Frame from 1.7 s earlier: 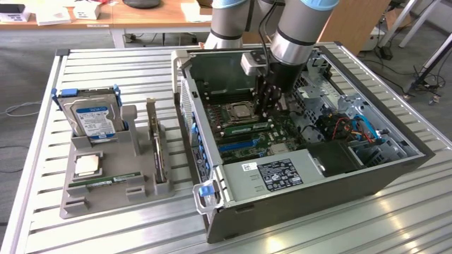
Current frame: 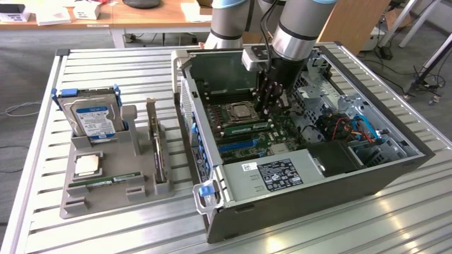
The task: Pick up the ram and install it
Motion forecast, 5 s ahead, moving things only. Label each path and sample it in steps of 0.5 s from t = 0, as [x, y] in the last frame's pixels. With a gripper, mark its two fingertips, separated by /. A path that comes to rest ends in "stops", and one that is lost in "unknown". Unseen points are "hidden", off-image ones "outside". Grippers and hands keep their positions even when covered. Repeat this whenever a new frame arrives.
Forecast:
gripper: [259, 111]/[263, 117] [261, 113]/[262, 115] [261, 114]/[261, 114] [261, 114]/[261, 114] [263, 114]/[263, 114] [267, 113]/[267, 113] [271, 113]/[271, 113] [274, 112]/[274, 112] stops

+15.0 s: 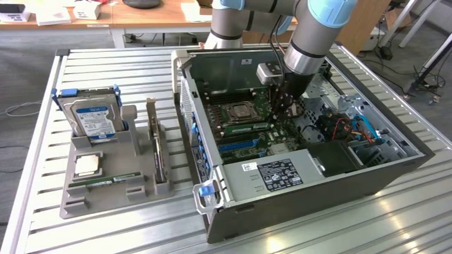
gripper: [271, 121]/[271, 122] [271, 121]/[271, 121] [272, 120]/[272, 120] [273, 117]/[273, 117] [274, 115]/[274, 116] [274, 115]/[274, 115] [273, 115]/[273, 115] [268, 116]/[268, 116] [263, 117]/[263, 117] [258, 117]/[258, 117] [255, 118]/[255, 118]

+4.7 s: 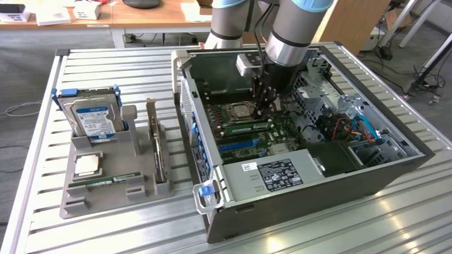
gripper: [257, 117]/[257, 118] [254, 118]/[254, 118] [250, 118]/[250, 119] [246, 119]/[246, 119] [242, 120]/[242, 120] [239, 120]/[239, 120] [236, 120]/[236, 121] [234, 121]/[234, 121] stops

